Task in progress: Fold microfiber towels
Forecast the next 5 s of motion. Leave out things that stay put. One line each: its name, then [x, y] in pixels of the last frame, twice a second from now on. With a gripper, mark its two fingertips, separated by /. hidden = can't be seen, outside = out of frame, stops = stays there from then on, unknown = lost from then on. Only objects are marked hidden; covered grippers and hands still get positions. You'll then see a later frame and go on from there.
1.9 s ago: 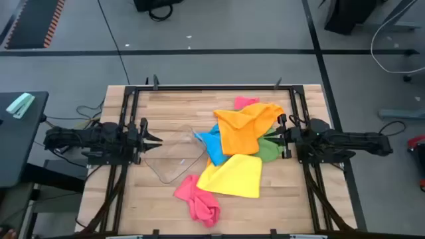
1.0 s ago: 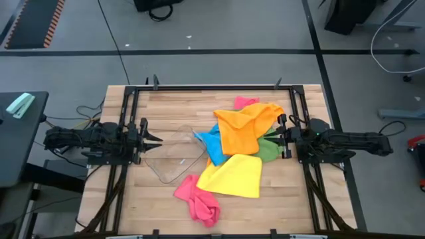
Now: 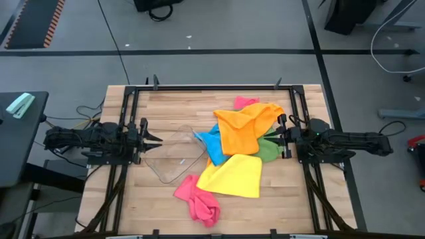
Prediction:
robot's left gripper: [163, 141]/[163, 145] [163, 141]/[163, 145] [163, 141]/[163, 145] [163, 141]/[163, 145] [163, 141]/[163, 145] [163, 141]/[163, 145] [163, 141]/[163, 145] [163, 141]/[163, 145] [163, 141]/[163, 145] [163, 141]/[163, 145] [154, 131]/[154, 136]
robot's right gripper: [263, 138]/[263, 136] [263, 138]/[263, 136] [263, 138]/[263, 136] [264, 137]/[264, 134] [269, 125]/[269, 123] [264, 121]/[264, 119] [252, 125]/[253, 123] [237, 131]/[238, 125] [236, 134]/[238, 127] [238, 132]/[239, 125] [236, 129]/[237, 123]

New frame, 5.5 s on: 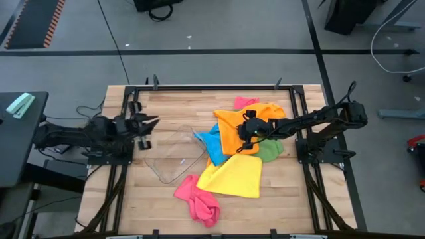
orange microfiber towel: [237, 131] [237, 133] [237, 134] [238, 134] [238, 134] [238, 135] [238, 135] [240, 137] [242, 149] [240, 161] [235, 157]
robot's left gripper: [161, 116]/[162, 119] [188, 113]/[189, 116] [209, 118]/[210, 124] [218, 118]/[220, 129] [219, 118]/[220, 129] [218, 118]/[219, 126] [218, 120]/[219, 121] [223, 120]/[223, 121] [225, 133]/[225, 133] [225, 149]/[225, 150] [218, 140]/[218, 141]
robot's right gripper: [237, 127]/[237, 127] [239, 127]/[239, 127] [238, 118]/[238, 118] [240, 119]/[240, 119] [241, 118]/[241, 118] [243, 118]/[243, 117] [244, 118]/[244, 118] [247, 121]/[247, 121] [251, 139]/[251, 139] [257, 155]/[257, 155] [247, 142]/[247, 142]

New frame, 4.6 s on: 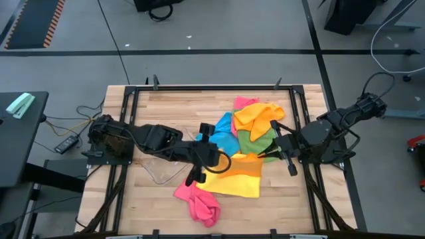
orange microfiber towel: [239, 164] [234, 155] [234, 146] [234, 143] [234, 151] stops
robot's left gripper: [223, 152]/[222, 153] [217, 135]/[217, 135] [213, 122]/[213, 122] [214, 121]/[214, 121] [219, 136]/[219, 136] [220, 144]/[220, 144] [220, 147]/[220, 148] [220, 152]/[220, 153] [221, 156]/[220, 157] [222, 161]/[220, 166] [216, 154]/[213, 161]
robot's right gripper: [258, 157]/[258, 156] [246, 136]/[246, 136] [244, 119]/[244, 119] [243, 117]/[243, 117] [248, 134]/[248, 134] [248, 138]/[248, 138] [248, 146]/[248, 145] [249, 150]/[249, 150] [251, 153]/[249, 150] [254, 162]/[252, 157] [255, 160]/[254, 155]

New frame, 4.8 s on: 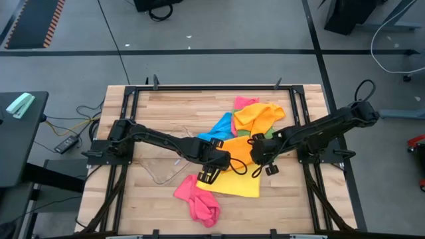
robot's left gripper: [218, 159]/[216, 166] [216, 153]/[214, 160] [215, 147]/[213, 153] [214, 148]/[214, 148] [213, 144]/[212, 145] [214, 149]/[211, 155] [216, 155]/[213, 161] stops
robot's right gripper: [256, 162]/[255, 157] [254, 157]/[253, 152] [254, 157]/[252, 153] [253, 157]/[252, 152] [252, 155]/[251, 150] [249, 156]/[248, 152] [249, 163]/[247, 158] [249, 165]/[247, 160] [253, 164]/[250, 159] [253, 161]/[252, 158] [254, 156]/[254, 155]

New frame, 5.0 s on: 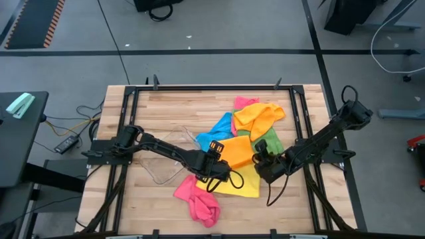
robot's right gripper: [254, 156]/[254, 155] [256, 152]/[255, 151] [257, 157]/[256, 155] [259, 160]/[257, 154] [241, 169]/[240, 163] [230, 173]/[229, 167] [222, 175]/[220, 170] [223, 171]/[221, 168] [223, 172]/[223, 172] [226, 170]/[226, 169] [226, 170]/[226, 169]

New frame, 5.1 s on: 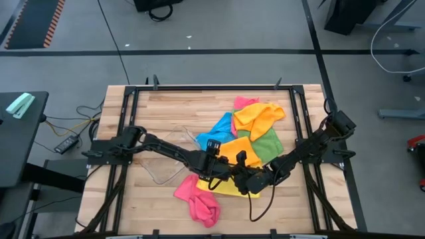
orange microfiber towel: [237, 155] [237, 155] [235, 157] [230, 159] [229, 160] [230, 161] [231, 162] [232, 164] [231, 169] [227, 172] [222, 173]
robot's left gripper: [215, 151]/[213, 160] [215, 151]/[213, 156] [211, 161]/[211, 162] [207, 167]/[206, 168] [207, 167]/[206, 169] [207, 167]/[207, 167] [208, 167]/[207, 167] [212, 172]/[211, 173] [212, 185]/[211, 186] [217, 179]/[216, 180] [216, 178]/[216, 179]
robot's right gripper: [226, 170]/[226, 169] [226, 169]/[226, 169] [227, 176]/[227, 173] [233, 177]/[231, 171] [228, 188]/[224, 183] [225, 184]/[222, 180] [223, 181]/[223, 180] [232, 186]/[232, 186] [235, 196]/[235, 196] [241, 190]/[240, 190] [237, 191]/[237, 191]

